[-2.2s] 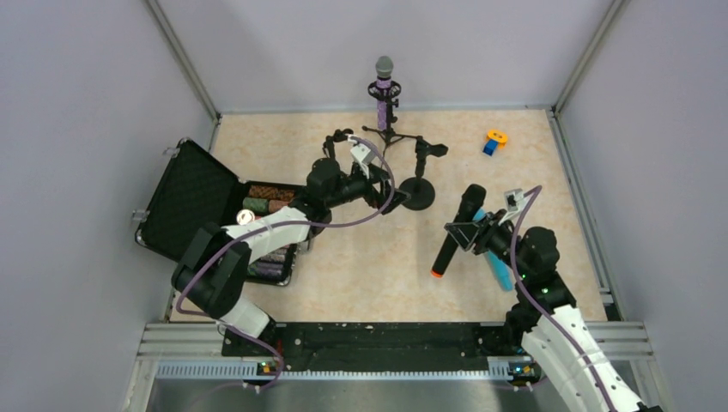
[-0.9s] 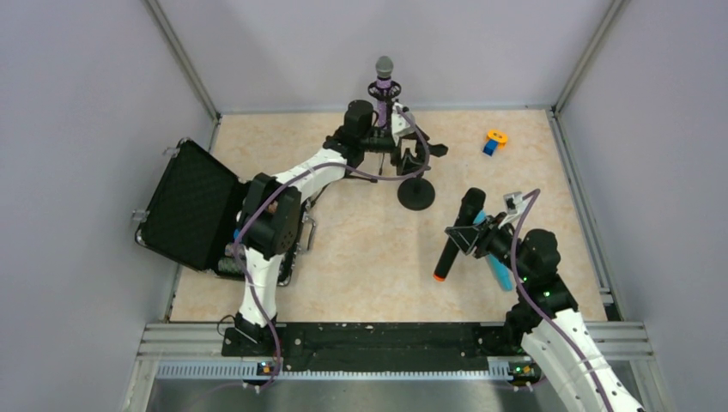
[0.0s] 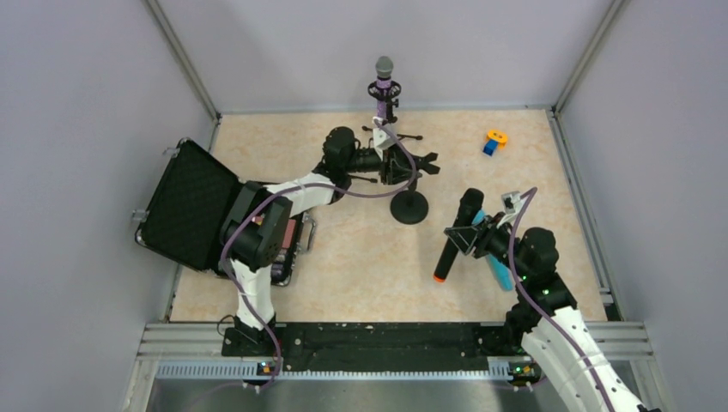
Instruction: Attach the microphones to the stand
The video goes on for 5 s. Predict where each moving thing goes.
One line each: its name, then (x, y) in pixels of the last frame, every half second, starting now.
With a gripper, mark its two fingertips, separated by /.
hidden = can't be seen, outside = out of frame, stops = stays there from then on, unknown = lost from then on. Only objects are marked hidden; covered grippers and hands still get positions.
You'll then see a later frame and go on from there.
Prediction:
black microphone with orange end: (458, 233) (458, 233) (458, 231) (458, 230) (458, 228) (458, 223) (455, 223) (454, 223) (456, 215) (458, 201) (458, 196)
black round-base microphone stand: (413, 191) (404, 212) (396, 232) (392, 243) stops
left gripper: (419, 164)/(415, 174) (411, 176)/(407, 189) (403, 200)/(401, 212) (395, 201)/(390, 229) (387, 192)/(385, 233) (381, 198)/(384, 239) (376, 209)/(382, 247) (377, 212)/(382, 247) (382, 203)/(384, 240) (389, 190)/(384, 229) (394, 195)/(387, 232)
right gripper: (452, 226)/(445, 233) (452, 225)/(445, 232) (452, 224)/(445, 231) (452, 223)/(445, 230) (451, 221)/(444, 228) (450, 217)/(443, 223) (447, 217)/(441, 223) (447, 218)/(440, 224) (448, 211)/(441, 218) (449, 200)/(441, 209) (448, 195)/(439, 204)

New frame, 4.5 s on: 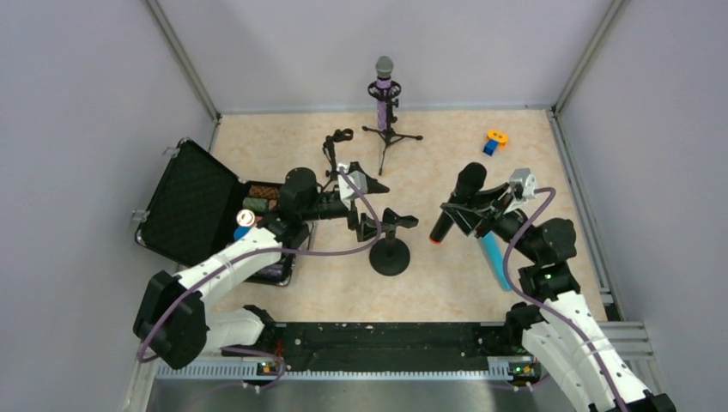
black microphone with orange end: (458, 200) (458, 195) (453, 195) (444, 198) (421, 201) stops
left gripper: (389, 189)/(384, 229) (395, 195)/(388, 232) (398, 200)/(390, 234) (398, 205)/(392, 233) (399, 213)/(395, 224) (398, 213)/(394, 226) (389, 214)/(389, 236) (381, 215)/(385, 246) (396, 213)/(392, 234) (400, 216)/(395, 229) (399, 217)/(395, 228)
right gripper: (449, 199)/(441, 208) (448, 194)/(439, 203) (443, 194)/(434, 203) (436, 197)/(427, 206) (415, 201)/(406, 210) (413, 199)/(403, 209) (418, 198)/(403, 216) (424, 197)/(403, 223) (425, 199)/(402, 225) (427, 202)/(402, 227) (428, 205)/(405, 232)

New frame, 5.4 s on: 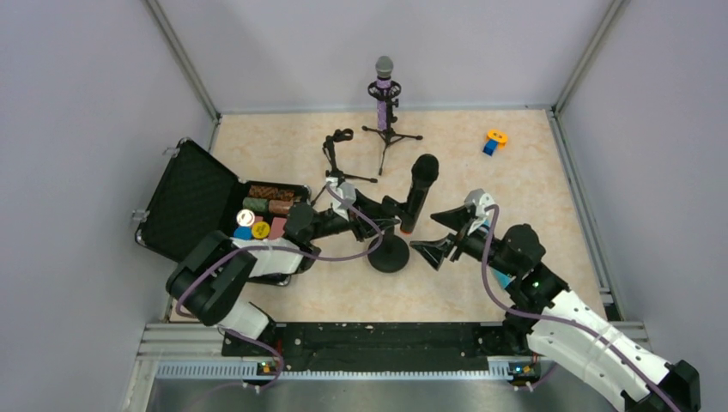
black microphone with orange end: (419, 192) (426, 196) (436, 195) (428, 174) (424, 155) (424, 144) (424, 144) (424, 145) (426, 146) (430, 149) (434, 151)
black round-base microphone stand: (390, 238) (390, 238) (396, 239) (402, 233) (406, 228) (404, 225) (403, 224) (401, 223) (399, 222) (396, 222) (393, 222)
left gripper: (399, 213)/(395, 224) (403, 213)/(399, 224) (409, 214)/(405, 225) (411, 200)/(406, 211) (411, 188)/(407, 199) (409, 183)/(406, 193) stops
right gripper: (430, 216)/(409, 244) (424, 224)/(406, 253) (411, 233)/(394, 259) (405, 234)/(395, 252) (402, 234)/(395, 247) (404, 233)/(396, 245) (412, 229)/(399, 244) (420, 225)/(403, 243) (426, 224)/(406, 245) (427, 230)/(407, 251) (428, 236)/(409, 258)

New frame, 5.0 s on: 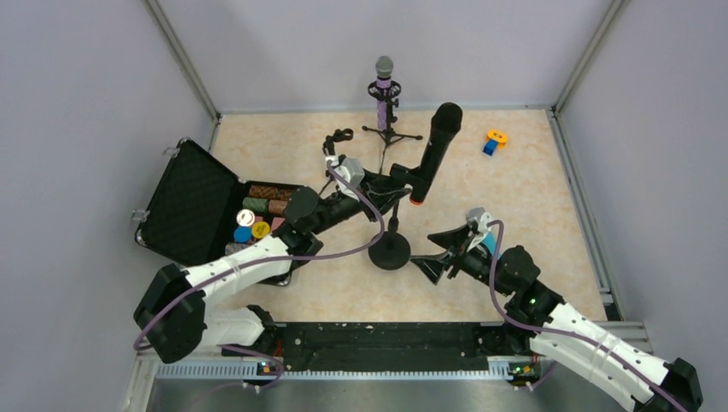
black microphone with orange end: (435, 151) (441, 137) (457, 112) (474, 92) (481, 87) (480, 83) (475, 79) stops
black round-base microphone stand: (392, 222) (397, 211) (417, 180) (432, 157) (436, 149) stops
left gripper: (408, 183)/(405, 193) (415, 168)/(412, 179) (432, 142)/(428, 152) (447, 120)/(444, 131) (454, 113)/(450, 123) (453, 110)/(449, 120) (450, 107)/(446, 117) (441, 108)/(449, 125) (426, 112)/(443, 138) (404, 119)/(424, 150) (374, 135)/(395, 166)
right gripper: (428, 237)/(409, 258) (429, 239)/(410, 260) (436, 235)/(416, 257) (456, 218)/(432, 238) (460, 212)/(435, 233) (459, 213)/(434, 235) (458, 215)/(432, 235) (456, 216)/(431, 236) (454, 217)/(429, 238) (448, 219)/(425, 241) (434, 223)/(412, 245)

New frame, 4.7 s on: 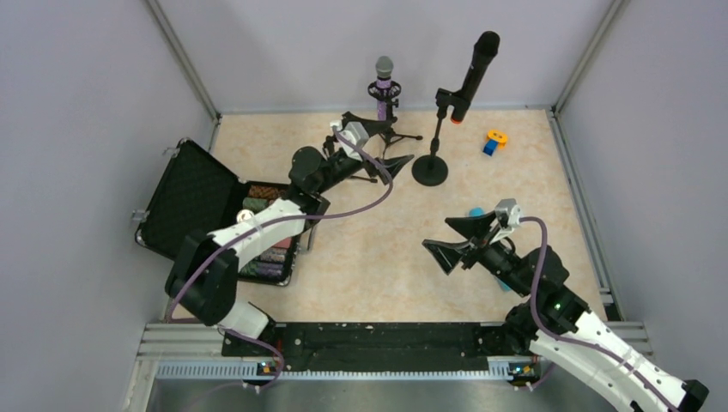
small black tripod stand with clip: (339, 166) (339, 166) (339, 166) (341, 166) (347, 173) (361, 193) (365, 206) (365, 217) (365, 224) stops
left gripper: (392, 123)/(414, 156) (358, 145)/(379, 175) (334, 144)/(352, 150) (337, 141)/(347, 140) (342, 146)/(350, 144) (358, 165)/(366, 164) (359, 175)/(375, 184) (353, 180)/(381, 204) (346, 184)/(383, 221) (334, 194)/(374, 236) (321, 212)/(362, 252)
right gripper: (445, 220)/(422, 242) (425, 226)/(403, 246) (417, 230)/(396, 250) (418, 228)/(397, 246) (420, 227)/(400, 243) (422, 226)/(401, 242) (425, 227)/(402, 242) (429, 228)/(403, 243) (430, 226)/(403, 243) (426, 217)/(402, 239) (434, 205)/(418, 230)

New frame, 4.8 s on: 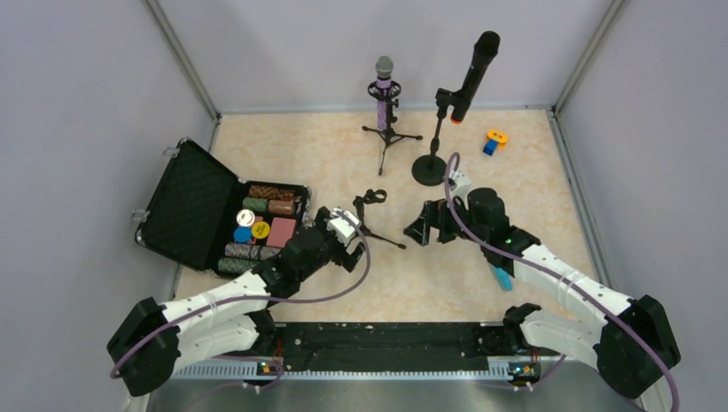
blue microphone: (491, 248) (491, 248) (488, 247) (471, 244) (457, 242) (457, 242) (454, 248) (451, 238) (456, 225) (463, 215) (459, 218)
left gripper: (323, 209)/(363, 250) (317, 216)/(361, 256) (318, 216)/(362, 256) (318, 216)/(366, 257) (318, 216)/(366, 257) (322, 214)/(368, 256) (319, 212)/(369, 252) (318, 212)/(367, 247) (320, 213)/(369, 245) (324, 214)/(373, 245) (328, 212)/(376, 245)
right gripper: (425, 208)/(404, 232) (453, 197)/(446, 225) (478, 231)/(460, 235) (479, 232)/(462, 232) (462, 230)/(442, 230) (464, 232)/(446, 233) (460, 235)/(443, 236) (454, 221)/(441, 225) (456, 210)/(446, 215) stops

